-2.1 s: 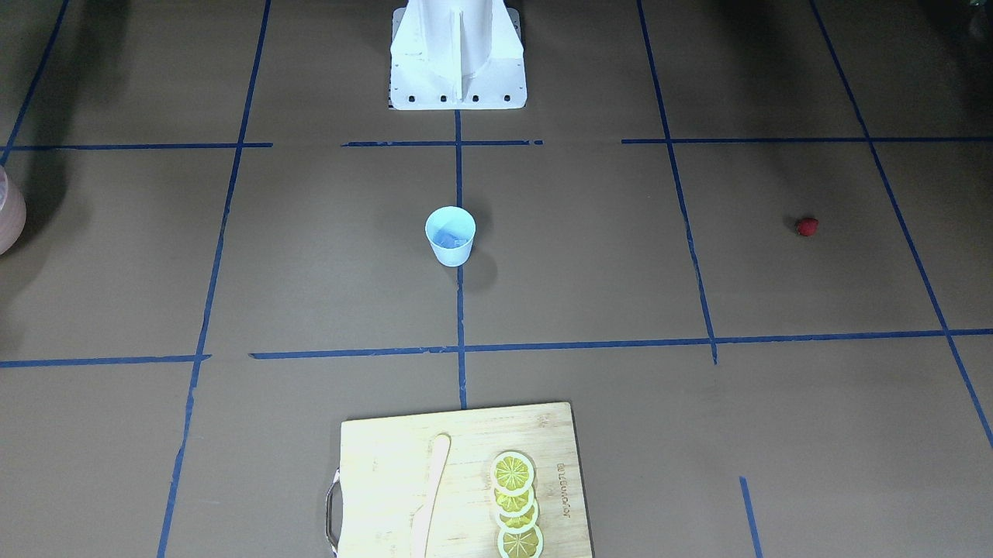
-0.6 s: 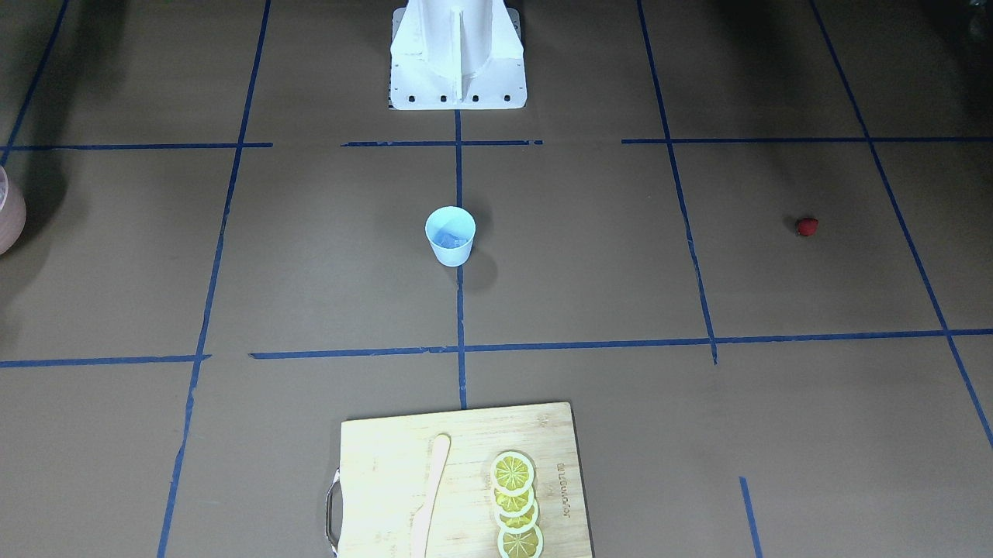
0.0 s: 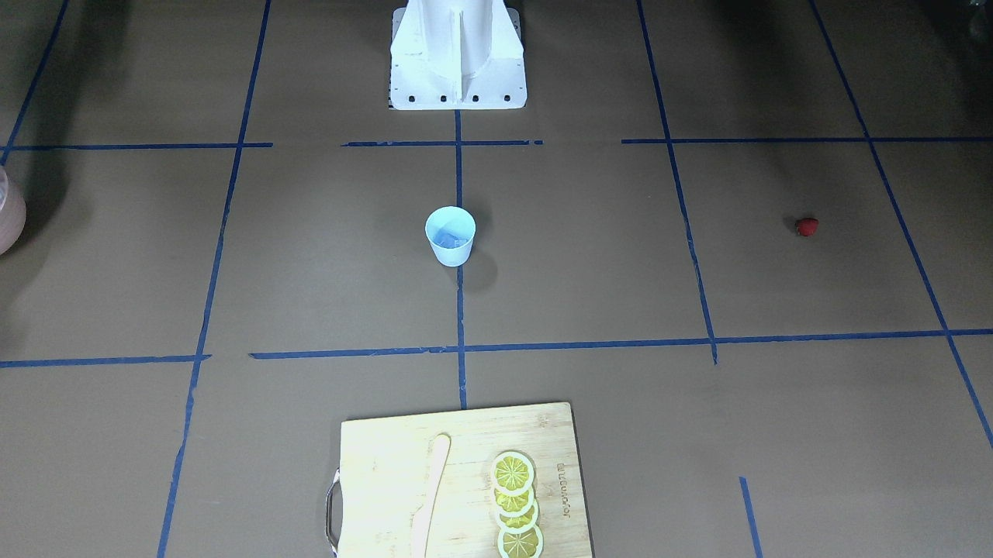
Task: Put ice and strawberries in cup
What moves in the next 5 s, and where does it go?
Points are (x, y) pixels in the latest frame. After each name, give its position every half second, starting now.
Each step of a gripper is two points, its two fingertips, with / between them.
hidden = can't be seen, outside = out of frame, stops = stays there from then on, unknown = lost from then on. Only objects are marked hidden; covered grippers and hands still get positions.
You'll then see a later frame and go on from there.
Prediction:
clear ice cube: hidden hidden hidden (115, 208) hidden hidden hidden hidden hidden (448, 237) (448, 237)
robot's right gripper: outside outside outside (154, 205)/(138, 210) (322, 210)/(307, 212) (419, 212)/(405, 213) (444, 214)/(431, 215) (454, 214)/(440, 215) (458, 216)/(445, 217) (471, 214)/(432, 217) (475, 215)/(419, 219)

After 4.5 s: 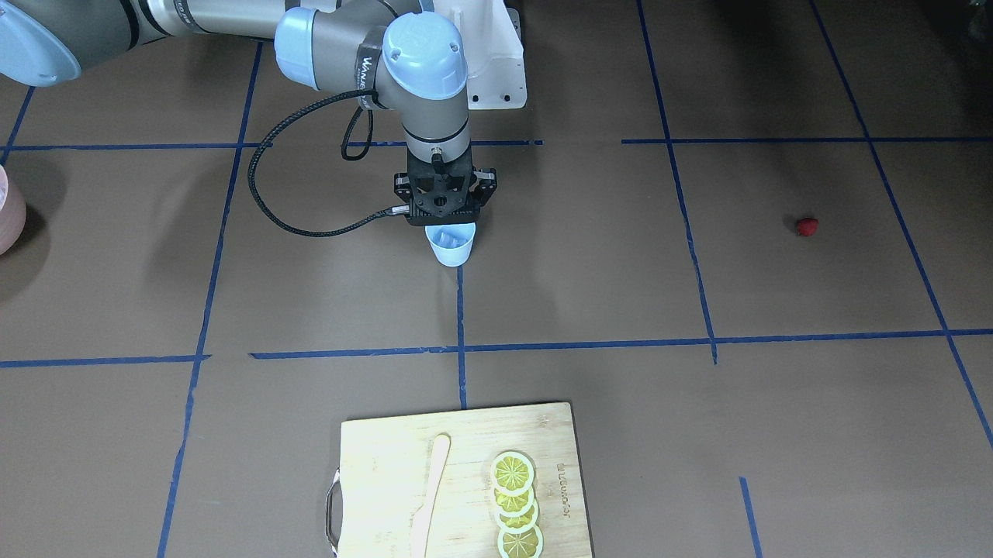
robot's left gripper: outside outside outside/(971, 208) (948, 207)/(894, 210) (895, 213)/(843, 219) (858, 221)/(810, 226) (841, 228)/(795, 232) (834, 227)/(788, 230) (830, 228)/(789, 231) (819, 231)/(796, 233) (811, 226)/(796, 226)
robot's right gripper: (470, 214)/(433, 217) (475, 214)/(422, 219) (433, 223)/(370, 228) (331, 224)/(263, 232) (229, 225)/(156, 239) (152, 233)/(74, 250) (137, 235)/(58, 252) stops

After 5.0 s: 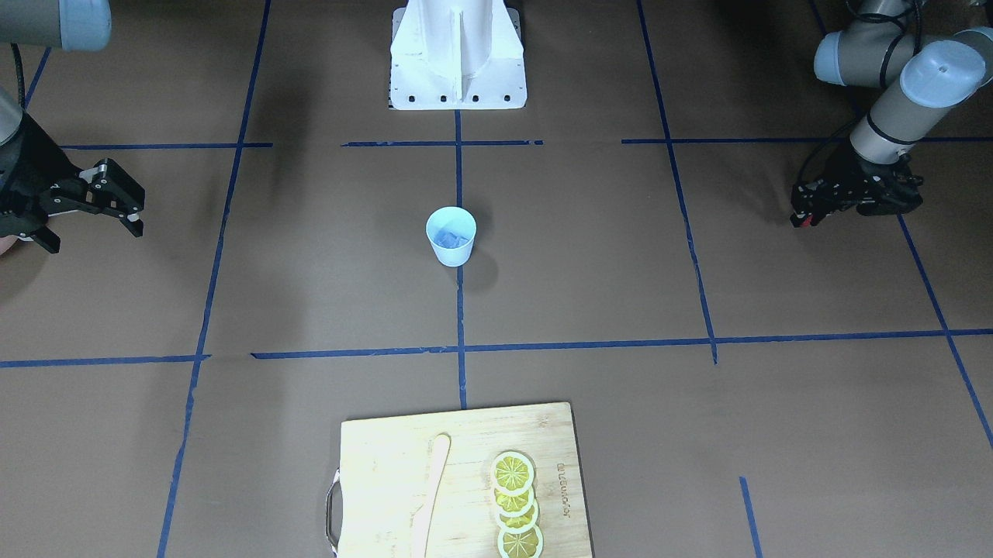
red strawberry: (805, 219) (733, 214) (662, 210) (577, 213) (499, 217) (452, 209) (449, 221) (447, 233) stops
robot's left gripper: (811, 225)/(796, 226) (804, 192)/(787, 194) (714, 194)/(696, 196) (583, 222)/(565, 224) (508, 216)/(489, 217) (463, 212)/(445, 213) (460, 218)/(442, 219) (469, 219)/(436, 222) (496, 225)/(438, 229) (598, 239)/(537, 239) (733, 251)/(668, 247)
robot's right gripper: (136, 235)/(57, 251) (133, 233)/(55, 249) (64, 227)/outside outside outside outside outside outside outside outside outside

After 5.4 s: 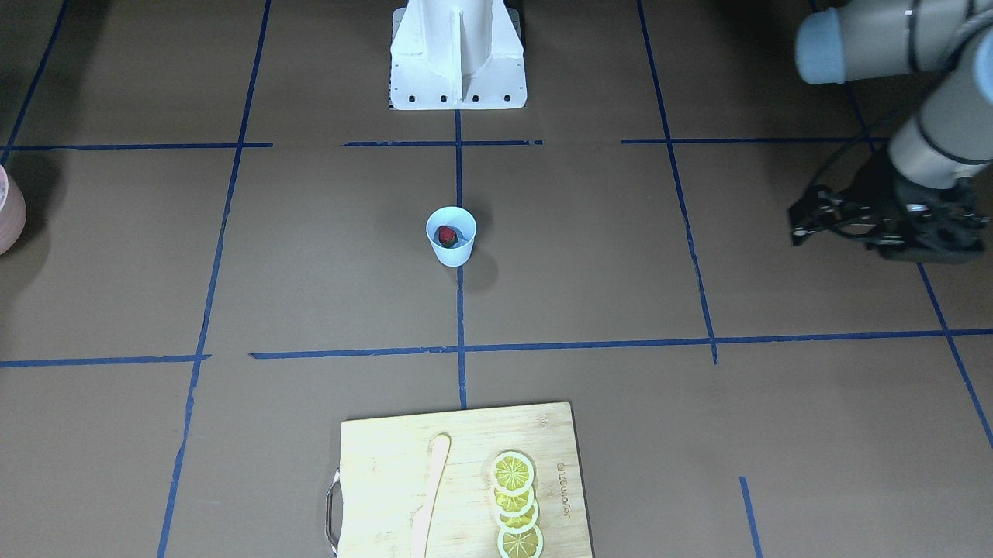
robot's left gripper: (844, 248)/(777, 243) outside/(938, 219) outside outside outside outside outside outside outside outside outside

